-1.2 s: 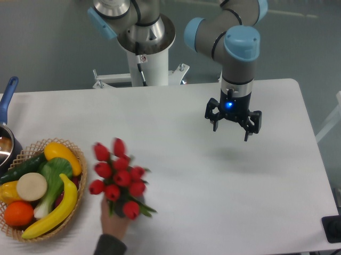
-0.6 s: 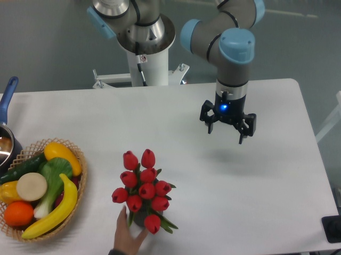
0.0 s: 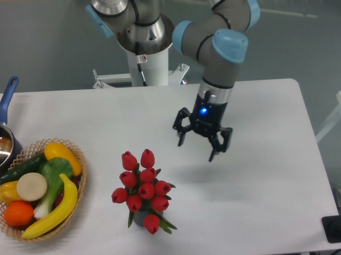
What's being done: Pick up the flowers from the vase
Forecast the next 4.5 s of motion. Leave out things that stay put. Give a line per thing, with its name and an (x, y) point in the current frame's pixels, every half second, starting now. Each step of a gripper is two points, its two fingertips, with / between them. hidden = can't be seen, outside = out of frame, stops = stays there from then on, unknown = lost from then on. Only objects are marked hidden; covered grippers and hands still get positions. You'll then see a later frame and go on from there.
red tulip bouquet: (144, 192) (144, 192) (144, 192) (140, 195) (139, 196) (143, 183) (148, 162) (168, 147) (230, 128) (285, 136)
gripper: (209, 159)/(181, 145) (179, 173)/(151, 154) (167, 189)/(140, 166) (158, 199)/(132, 174) (141, 192)/(141, 192) (144, 182)/(144, 182) (144, 163)/(144, 163) (159, 153)/(159, 153) (220, 137)/(220, 137) (277, 138)/(277, 138)

